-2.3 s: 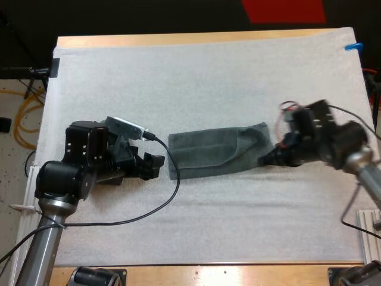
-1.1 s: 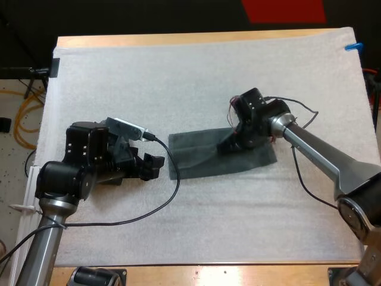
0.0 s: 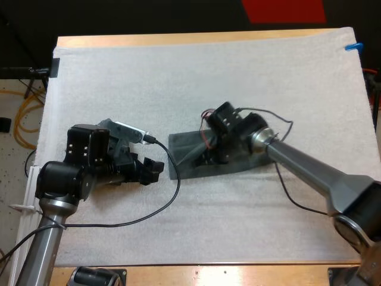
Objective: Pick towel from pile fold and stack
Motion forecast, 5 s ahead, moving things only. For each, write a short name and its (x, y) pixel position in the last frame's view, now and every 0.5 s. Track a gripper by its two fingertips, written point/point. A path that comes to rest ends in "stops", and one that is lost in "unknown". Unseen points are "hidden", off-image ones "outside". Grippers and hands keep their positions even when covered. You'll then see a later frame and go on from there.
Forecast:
dark grey towel: (221, 151) (221, 150) (221, 149) (221, 149) (221, 149) (231, 148) (241, 146) (254, 143) (261, 142) (251, 144) (247, 144)
robot's left gripper: (140, 156)/(164, 160) (140, 156)/(164, 160) (140, 156)/(164, 160) (140, 156)/(164, 158) (143, 149)/(166, 147) (143, 149)/(166, 147) (145, 150)/(168, 147) (145, 150)/(168, 147) (145, 150)/(168, 147) (146, 150)/(169, 148) (149, 147)/(171, 146)
robot's right gripper: (209, 158)/(209, 158) (190, 135)/(190, 135) (210, 76)/(226, 69) (290, 90)/(318, 81) (276, 132)/(297, 130) (254, 142)/(271, 139) (266, 146)/(266, 146) (315, 127)/(316, 127) (267, 135)/(268, 135) (237, 142)/(241, 140) (225, 132)/(248, 119)

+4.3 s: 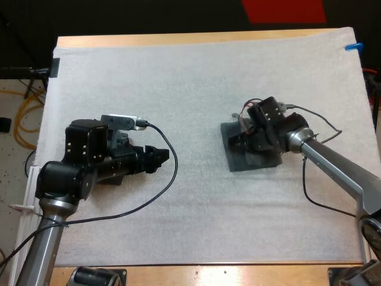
dark grey towel: (252, 144) (249, 144) (245, 144) (246, 144) (246, 144) (249, 144) (228, 137) (168, 132) (107, 140) (104, 145) (102, 148)
robot's left gripper: (146, 150)/(169, 148) (147, 150)/(169, 148) (168, 140)/(194, 138) (212, 147)/(240, 138) (223, 162)/(246, 144) (247, 163)/(266, 149) (251, 154)/(253, 153) (167, 129)/(169, 128) (107, 143)/(109, 142) (77, 157)/(99, 150) (57, 145)/(92, 136)
robot's right gripper: (247, 140)/(248, 140) (223, 141)/(245, 132) (247, 135)/(274, 115) (296, 160)/(331, 139) (313, 170)/(350, 150) (314, 169)/(352, 149) (315, 168)/(354, 149) (316, 167)/(355, 149) (316, 167)/(355, 149) (306, 168)/(342, 148) (298, 168)/(332, 146)

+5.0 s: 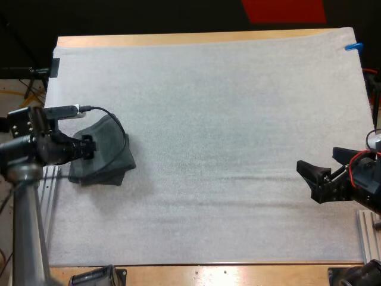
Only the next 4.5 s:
robot's left gripper: (57, 145)/(92, 136) (71, 136)/(111, 135) (63, 144)/(106, 146) (27, 190)/(80, 192) (29, 259)/(79, 258) (49, 242)/(94, 242) (72, 206)/(112, 205) (72, 205)/(112, 205) (66, 206)/(106, 203) (66, 206)/(106, 203)
robot's right gripper: (298, 168)/(332, 146) (293, 147)/(327, 129) (373, 131)/outside outside (375, 215)/outside (366, 209)/outside (353, 198)/outside (348, 200)/outside (339, 203)/(379, 193) (339, 203)/(379, 193)

